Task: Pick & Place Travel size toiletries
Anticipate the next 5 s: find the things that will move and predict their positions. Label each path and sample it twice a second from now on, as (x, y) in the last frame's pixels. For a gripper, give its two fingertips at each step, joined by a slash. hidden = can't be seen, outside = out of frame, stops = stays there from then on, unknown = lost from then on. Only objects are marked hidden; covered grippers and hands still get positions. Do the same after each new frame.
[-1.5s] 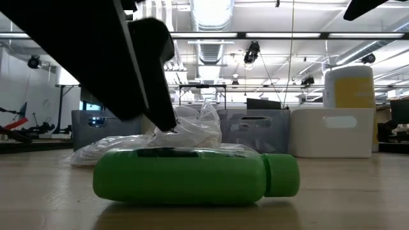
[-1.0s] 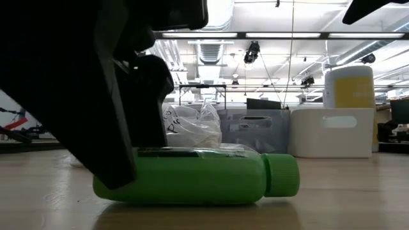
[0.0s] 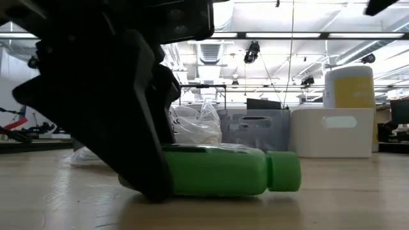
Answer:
green bottle: (210, 170) (219, 99) (229, 28) (232, 0) (231, 1) (231, 1) (255, 6) (314, 32) (325, 64) (322, 95) hidden
robot's left gripper: (173, 177)/(162, 187) (230, 45)/(240, 26) outside (239, 1)/outside (239, 4)/outside (239, 4)/outside outside (178, 18)/outside (162, 36)/(177, 10) (137, 35)/(145, 14) (146, 45)/(153, 22)
robot's right gripper: outside/(370, 12) outside outside outside outside/(260, 1) outside outside/(261, 7) (300, 30)/(308, 38) (307, 73)/(313, 74) (302, 103)/(310, 105) (303, 115)/(316, 118)

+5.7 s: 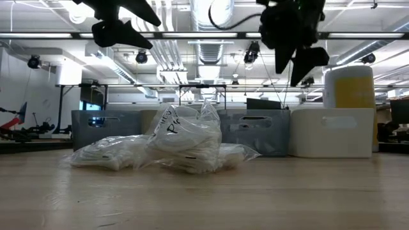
robot's left gripper: (150, 44)/(159, 23) (150, 45)/(159, 23) (150, 45)/(159, 23) (150, 45)/(159, 23) (150, 45)/(159, 23) (150, 45)/(159, 23) (150, 45)/(159, 23) (150, 45)/(159, 23) (146, 40)/(150, 9) (103, 63)/(102, 31) outside
robot's right gripper: (279, 76)/(293, 87) (282, 63)/(294, 79) (283, 41)/(293, 68) (299, 29)/(304, 58) (304, 21)/(306, 51) (306, 9)/(306, 40) (305, 11)/(306, 39) outside/(263, 7) outside/(246, 42) (231, 7)/(246, 42) (256, 14)/(267, 54)

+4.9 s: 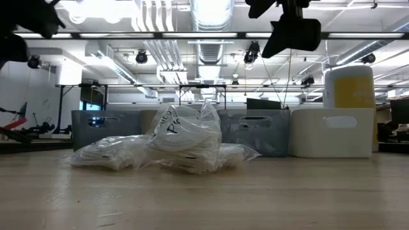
clear bag of white items: hidden hidden hidden hidden hidden hidden hidden hidden (153, 20) (176, 61) (161, 89)
robot's left gripper: outside outside outside outside outside outside outside outside outside (172, 52)/(173, 50) (157, 81)/(158, 80)
robot's right gripper: (253, 19)/(266, 55) (257, 8)/(267, 55) (251, 13)/(265, 58) (240, 24)/(258, 64) (238, 25)/(258, 65) (240, 33)/(260, 70) (239, 39)/(262, 74) (229, 19)/(252, 58) outside/(256, 4) outside/(296, 6) outside/(304, 11)

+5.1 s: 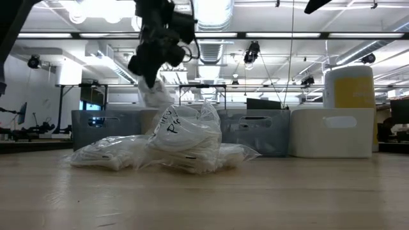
clear bag of white items: (155, 93) (184, 83) (193, 78) (180, 93) (181, 99) (181, 104) (181, 103) (183, 116) hidden hidden hidden
robot's left gripper: (148, 86)/(148, 86) (185, 75)/(186, 75) (185, 58)/(186, 57) (172, 86)/(175, 84) (174, 95)/(175, 94) (173, 101)/(179, 95) (167, 100)/(179, 90) (167, 98)/(180, 85) (182, 74)/(192, 59) (175, 24)/outside (183, 61)/(178, 46)
robot's right gripper: outside/(306, 13) outside/(309, 14) outside/(311, 13) outside/(311, 11) outside/(311, 11) outside/(311, 12) outside/(311, 12) outside/(314, 15) stops

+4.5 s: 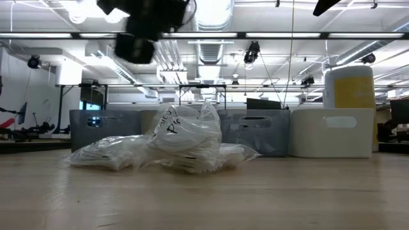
labelled bag of sanitary pads: (183, 139) (183, 139) (182, 139) (178, 136) (156, 122) (165, 113) (195, 107) (178, 128) (177, 132) stops
robot's left gripper: (175, 24)/outside (183, 61)/(178, 46) (184, 98)/(170, 89) (180, 116)/(165, 109) (149, 110)/(147, 110) (172, 29)/(172, 29) (194, 73)/(194, 73) (167, 116)/(169, 115) (158, 108)/(169, 104) (142, 59)/(144, 38) (107, 116)/(108, 108)
robot's right gripper: outside/(315, 16) outside/(315, 16) outside/(317, 17) outside/(319, 18) (319, 1)/(320, 19) outside/(325, 7) outside outside/(326, 4) outside/(324, 7) outside/(328, 14) (324, 1)/(327, 21)

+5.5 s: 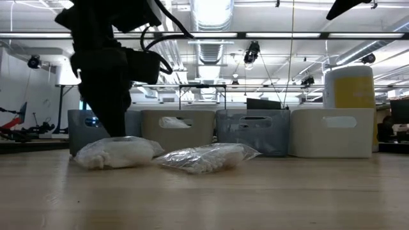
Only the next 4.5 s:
plump bag of cotton swabs: (118, 153) (117, 151) (124, 121) (173, 84) (181, 96) (179, 111) hidden hidden hidden hidden
robot's left gripper: (123, 141)/(122, 138) (121, 148)/(118, 146) (135, 106)/(135, 106) (181, 48)/(181, 48) (176, 96)/(176, 96) (179, 101)/(178, 100) (188, 53)/(184, 47) (195, 61)/(189, 40) (247, 113)/(242, 109) (224, 135)/(208, 134)
robot's right gripper: outside/(328, 20) (326, 1)/(328, 20) (326, 2)/(327, 21) (325, 3)/(326, 20) (324, 2)/(326, 20) (324, 2)/(326, 20) (327, 1)/(328, 21) (331, 3)/(331, 23) (337, 1)/(334, 23) outside/(335, 23)

